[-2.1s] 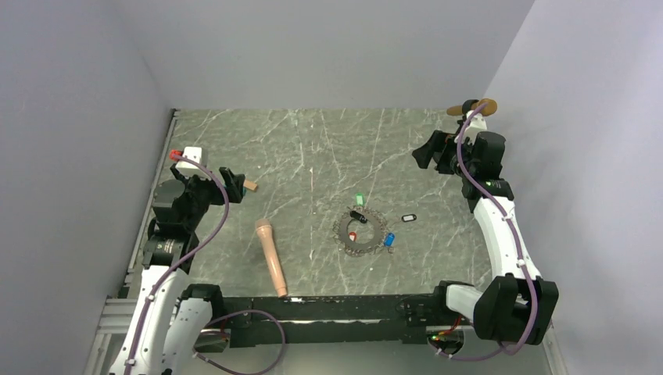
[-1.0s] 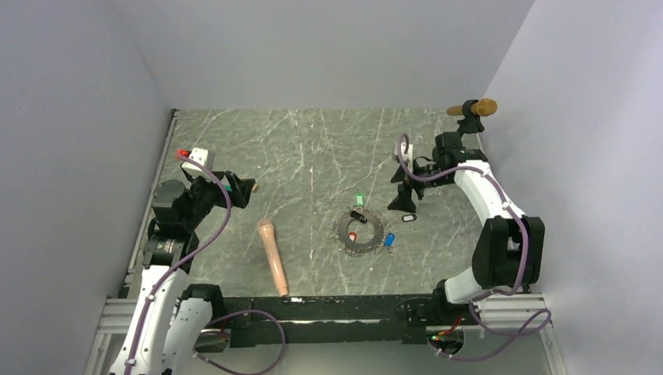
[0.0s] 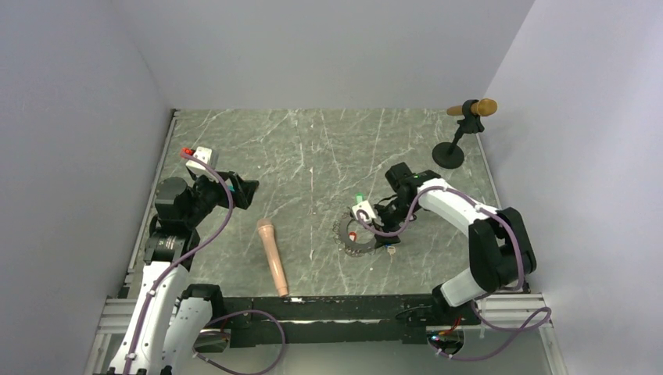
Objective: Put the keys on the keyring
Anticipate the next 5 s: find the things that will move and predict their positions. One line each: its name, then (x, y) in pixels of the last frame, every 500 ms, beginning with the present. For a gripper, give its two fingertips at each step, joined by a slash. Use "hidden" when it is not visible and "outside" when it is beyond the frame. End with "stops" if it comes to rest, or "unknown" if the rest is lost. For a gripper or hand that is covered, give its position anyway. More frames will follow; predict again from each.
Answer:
large metal keyring with tagged keys: (362, 231) (362, 231) (362, 231) (361, 231) (358, 229) (348, 225) (341, 230) stops
robot's left gripper: (229, 174)/(257, 181) (230, 174)/(257, 181) (230, 174)/(257, 181) (230, 174)/(257, 181) (235, 173)/(261, 183) (288, 199)/(300, 210) (321, 219)/(325, 226) (328, 218)/(331, 223) (334, 218)/(334, 218) (332, 219)/(332, 219) (328, 210)/(334, 219)
robot's right gripper: (374, 247)/(366, 229) (367, 253)/(361, 242) (364, 255)/(360, 249) (361, 251)/(360, 251) (355, 246)/(355, 246) (340, 225)/(340, 225) (336, 213)/(336, 213) stops

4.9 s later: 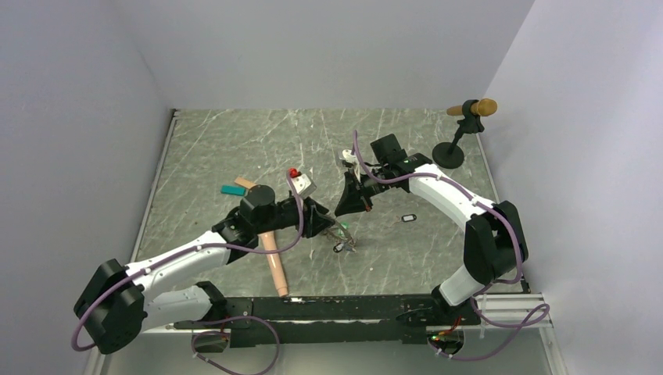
large metal keyring with tagged keys: (339, 232) (337, 233) (338, 231) (334, 236) (331, 244) stops
robot's left gripper: (328, 211)/(334, 221) (330, 210)/(333, 214) (333, 217)/(333, 217) (328, 218)/(328, 218) (325, 225)/(325, 225) (329, 226)/(329, 226) (324, 234)/(324, 234) (327, 226)/(327, 226) stops
robot's right gripper: (335, 213)/(335, 213) (335, 213)/(335, 213) (335, 213)/(335, 213) (340, 222)/(337, 211) (343, 233)/(336, 219) (338, 236)/(332, 224) (339, 238)/(334, 229) (336, 242)/(331, 233) (335, 241)/(331, 233) (333, 235)/(331, 233) (333, 236)/(331, 231)

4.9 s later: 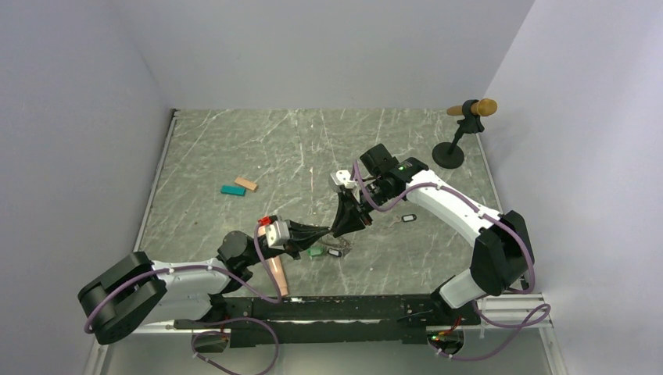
robot's left gripper: (330, 229)/(330, 229) (329, 229)/(329, 229) (329, 228)/(329, 228) (315, 209)/(325, 232) (324, 218)/(330, 228) (335, 211)/(339, 220) (340, 218)/(342, 223) (340, 221)/(340, 221) (329, 224)/(329, 224) (325, 219)/(325, 219) (326, 218)/(326, 218)
robot's right gripper: (333, 236)/(331, 232) (332, 235)/(330, 230) (331, 232)/(331, 232) (333, 221)/(333, 221) (344, 219)/(344, 219) (344, 222)/(344, 222) (343, 222)/(343, 222) (343, 223)/(343, 223) (339, 229)/(337, 223) (336, 222)/(333, 213) (333, 220)/(331, 214)

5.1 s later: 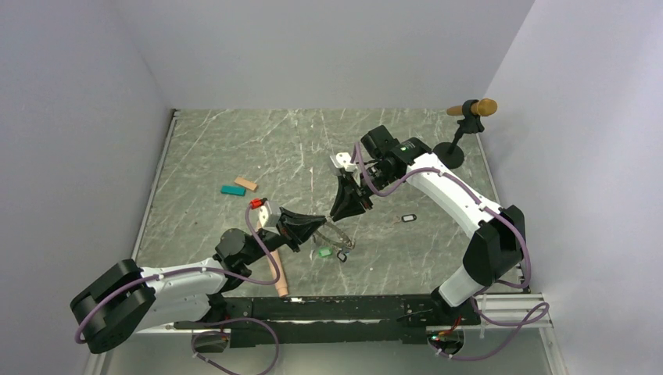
robot's left gripper: (326, 218)/(326, 218) (326, 218)/(326, 218) (326, 218)/(326, 218) (324, 217)/(324, 217) (324, 218)/(324, 218) (306, 207)/(314, 222) (312, 224)/(317, 240) (323, 227)/(325, 234) (326, 230)/(328, 237) (318, 222)/(321, 230) (326, 222)/(328, 232)
robot's right gripper: (332, 219)/(331, 215) (331, 220)/(330, 217) (329, 220)/(329, 219) (329, 221)/(328, 220) (329, 221)/(329, 221) (331, 224)/(331, 224) (337, 236)/(337, 236) stops

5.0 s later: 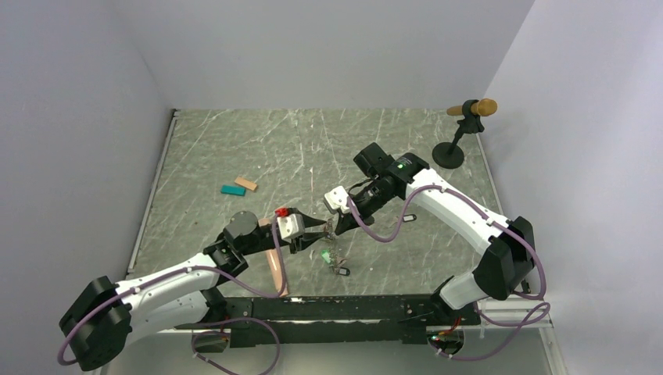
robot's left gripper: (326, 223)/(328, 232) (325, 229)/(328, 239) (328, 229)/(330, 239) (330, 233)/(331, 238) (332, 235)/(332, 235) (325, 236)/(325, 236) (320, 239)/(320, 239) (322, 236)/(322, 236) (321, 231)/(321, 231) (321, 229)/(321, 229) (312, 211)/(319, 230)

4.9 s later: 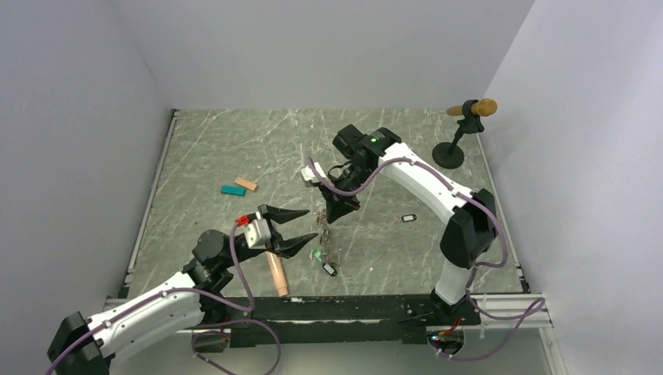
robot's left gripper: (310, 211)/(318, 232) (323, 221)/(326, 231) (329, 216)/(333, 225) (334, 221)/(335, 223) (327, 223)/(327, 223) (319, 216)/(319, 216) (321, 214)/(321, 214) (315, 208)/(321, 219) (317, 203)/(328, 224) (323, 210)/(330, 225) (328, 212)/(333, 221)

